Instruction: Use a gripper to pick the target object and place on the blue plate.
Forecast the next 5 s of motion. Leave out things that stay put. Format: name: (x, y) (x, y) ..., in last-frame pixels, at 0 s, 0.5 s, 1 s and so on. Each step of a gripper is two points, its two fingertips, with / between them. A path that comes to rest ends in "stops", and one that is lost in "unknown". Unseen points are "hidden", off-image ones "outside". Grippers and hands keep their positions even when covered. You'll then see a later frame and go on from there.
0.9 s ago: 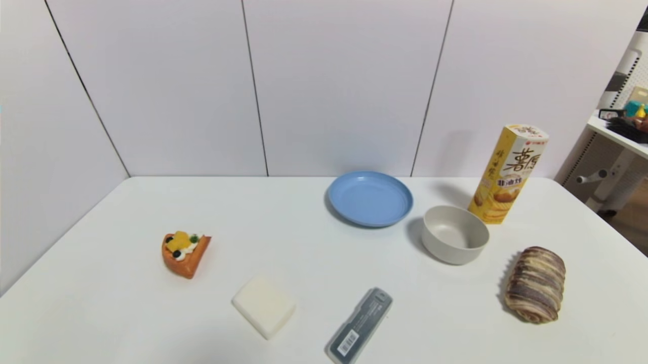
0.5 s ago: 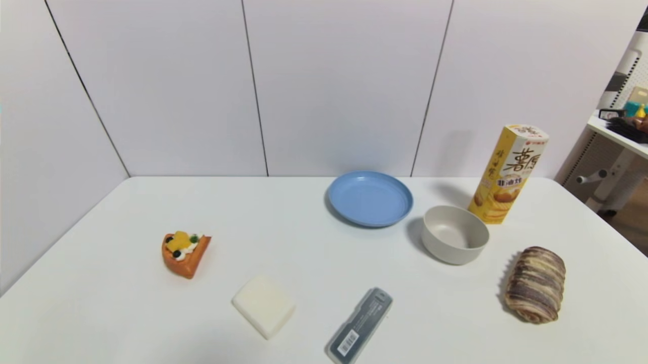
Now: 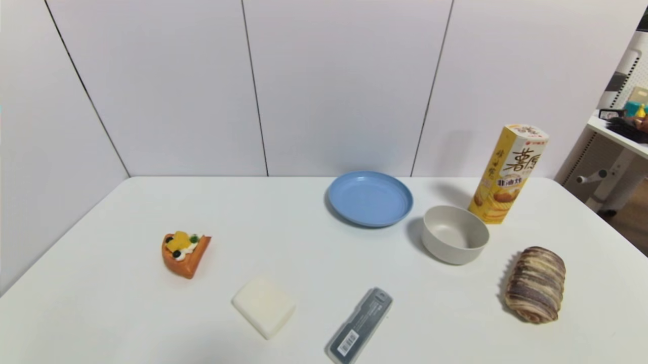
yellow potato chip box: (508, 174) (508, 174) (508, 174) (508, 174) (508, 174) (508, 174) (506, 173) (504, 171) (503, 169) (503, 142) (463, 122)
black robot gripper: outside outside (615, 76)/(647, 78) (557, 130)/(612, 129) (522, 171)/(580, 164) (493, 169)/(545, 162) (481, 165)/(531, 158) (471, 160)/(518, 154) (476, 157)/(505, 153) (478, 132)/(508, 128) (435, 113)/(464, 110)

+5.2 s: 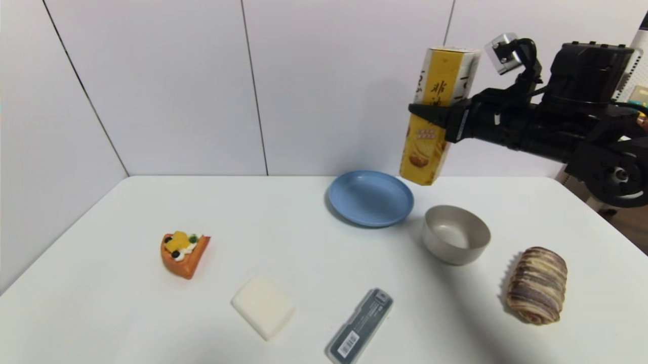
yellow potato chip box: (438, 115) (394, 125) (381, 141) (378, 151) (376, 157) (380, 161) stops
black robot gripper: (408, 107)/(437, 103) (368, 118)/(395, 113) (358, 134)/(383, 129) (356, 144)/(381, 139) (355, 148)/(385, 141) (358, 136)/(392, 127) (395, 87)/(428, 73) (502, 68)/(543, 57) outside outside outside

